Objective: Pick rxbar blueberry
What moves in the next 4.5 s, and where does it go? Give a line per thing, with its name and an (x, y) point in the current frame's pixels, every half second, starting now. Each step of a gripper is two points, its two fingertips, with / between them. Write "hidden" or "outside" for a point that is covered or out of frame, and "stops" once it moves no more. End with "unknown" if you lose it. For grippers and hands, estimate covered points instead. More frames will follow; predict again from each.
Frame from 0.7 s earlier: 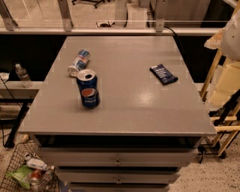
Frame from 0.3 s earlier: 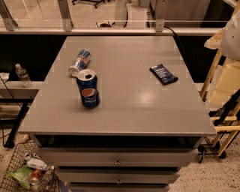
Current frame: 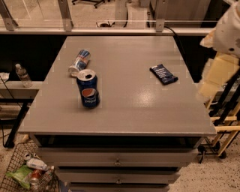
robot gripper: (201, 100)/(200, 85) (174, 83)/(179, 72) (162, 78)/(169, 68) (157, 79)/(166, 68) (156, 80)/(166, 68) (156, 82)/(167, 70) (156, 85)/(168, 71) (158, 83)/(167, 72) (160, 79)/(166, 72) (160, 75)/(166, 68)

